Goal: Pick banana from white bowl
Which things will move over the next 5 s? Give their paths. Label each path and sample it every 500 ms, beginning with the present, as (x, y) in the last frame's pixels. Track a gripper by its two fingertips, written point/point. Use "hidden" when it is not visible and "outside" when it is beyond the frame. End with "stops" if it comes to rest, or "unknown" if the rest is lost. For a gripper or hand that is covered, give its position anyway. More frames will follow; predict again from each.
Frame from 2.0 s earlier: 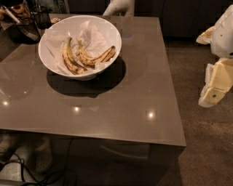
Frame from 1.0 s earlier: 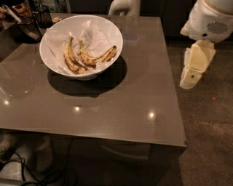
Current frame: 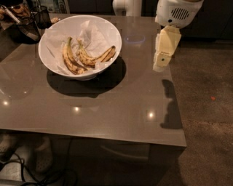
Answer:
robot gripper: (159, 70)/(161, 54) (143, 62)/(143, 45) (126, 56)/(125, 39) (115, 53)/(114, 38) (106, 53)/(105, 38) (99, 53)/(98, 39) (94, 53)/(94, 40) (91, 51)/(91, 39) (90, 53)/(90, 41) (90, 56)/(90, 44) (91, 59)/(92, 47)

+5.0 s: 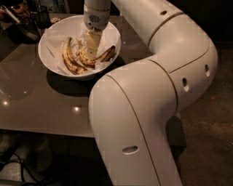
spotted ripe banana: (94, 58) (94, 58) (94, 58) (94, 58) (94, 58) (95, 58) (94, 58) (93, 56) (91, 55) (91, 53) (88, 47)
robot gripper: (91, 59)/(92, 47) (92, 62)/(93, 50) (94, 64)/(94, 53) (94, 66)/(94, 55) (95, 66)/(95, 56) (95, 64)/(95, 58) (95, 63)/(95, 58) (95, 62)/(95, 57) (94, 61)/(94, 57) (94, 60)/(94, 55) (91, 55)/(91, 50)

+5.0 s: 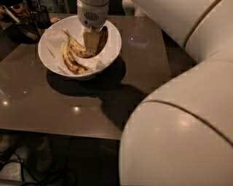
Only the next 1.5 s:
spotted ripe banana: (88, 47) (84, 40) (83, 40) (83, 47)
robot gripper: (91, 55)/(91, 50) (87, 49)/(87, 44) (86, 49)/(86, 43) (86, 57)/(87, 51)

